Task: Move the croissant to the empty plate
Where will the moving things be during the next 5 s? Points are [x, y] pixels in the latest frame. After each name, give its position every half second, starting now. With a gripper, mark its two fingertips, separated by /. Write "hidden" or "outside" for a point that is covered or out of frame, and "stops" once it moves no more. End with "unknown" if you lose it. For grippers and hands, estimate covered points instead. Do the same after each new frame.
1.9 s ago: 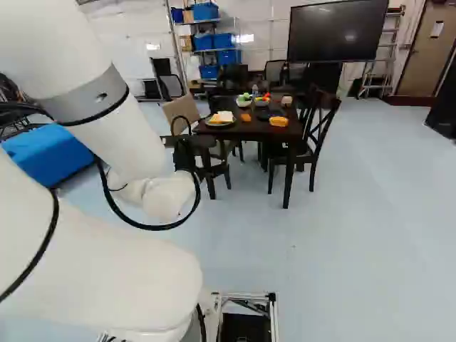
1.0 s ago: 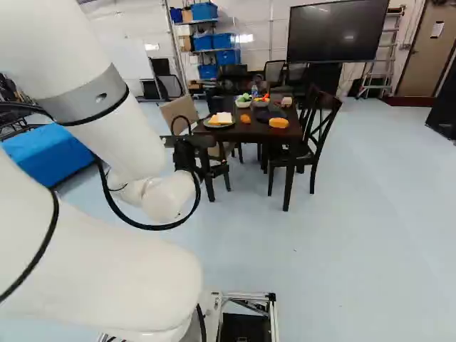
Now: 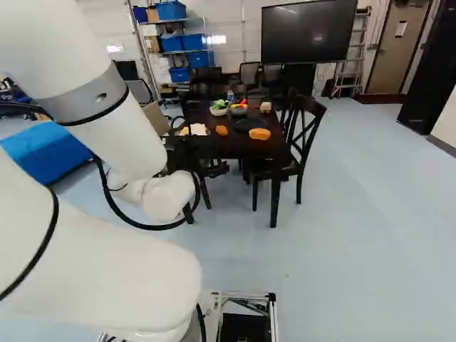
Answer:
golden croissant: [222, 130] [219, 135] [216, 141] [212, 148] [209, 153] stops
robot's right gripper: [194, 164]/[225, 165] [194, 164]/[225, 165] [194, 164]/[225, 165] [194, 164]/[225, 165] [194, 164]/[225, 165] [194, 164]/[226, 164] [200, 152]/[230, 153] [203, 145]/[233, 145] [202, 142]/[230, 141] [199, 143]/[226, 140] [198, 146]/[225, 141]

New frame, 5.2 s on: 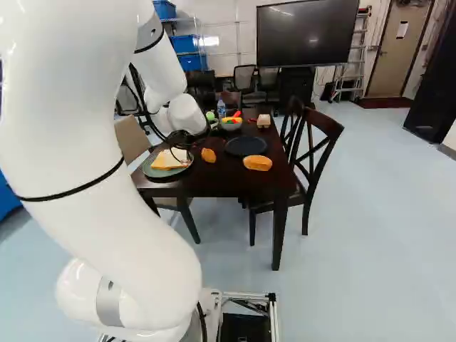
robot's right gripper: [199, 147]/[225, 142] [201, 149]/[228, 143] [200, 146]/[226, 136] [200, 145]/[226, 138] [202, 145]/[228, 143] [201, 149]/[227, 146] [203, 150]/[229, 147] [201, 152]/[225, 148] [201, 156]/[226, 152] stops

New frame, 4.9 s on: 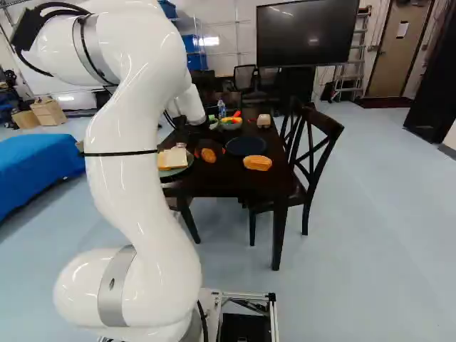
golden croissant: [208, 155] [208, 155] [210, 155] [211, 155] [212, 155] [215, 149] [223, 142] [232, 137] [241, 134] [244, 135] [244, 141]
robot's right gripper: [201, 157]/[225, 154] [202, 158]/[225, 155] [206, 157]/[222, 155] [207, 157]/[221, 156] [208, 157]/[220, 156] [210, 151]/[223, 150] [218, 144]/[231, 143] [228, 138]/[240, 138] [237, 135]/[250, 135] [240, 137]/[252, 137] [240, 142]/[252, 143]

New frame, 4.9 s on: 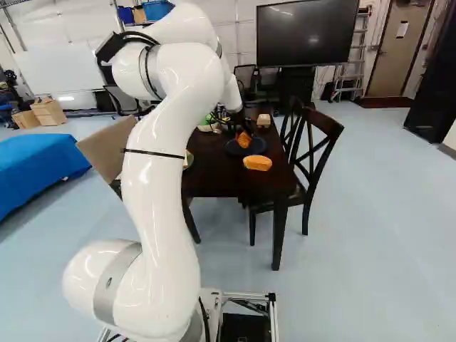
robot's right gripper: [240, 141]/[252, 141] [237, 142]/[255, 142] [233, 139]/[256, 140] [228, 138]/[253, 138] [219, 136]/[245, 136] [212, 133]/[239, 134] [212, 134]/[239, 134] [211, 136]/[238, 136] [208, 138]/[235, 139] [205, 143]/[233, 144] [202, 149]/[230, 149]

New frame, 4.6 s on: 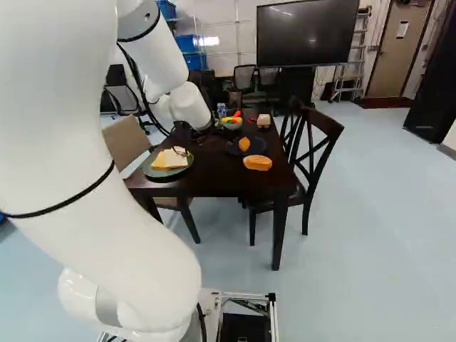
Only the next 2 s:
robot's right gripper: [205, 144]/[232, 145] [201, 150]/[229, 151] [198, 156]/[227, 156] [195, 160]/[226, 161] [194, 163]/[225, 164]

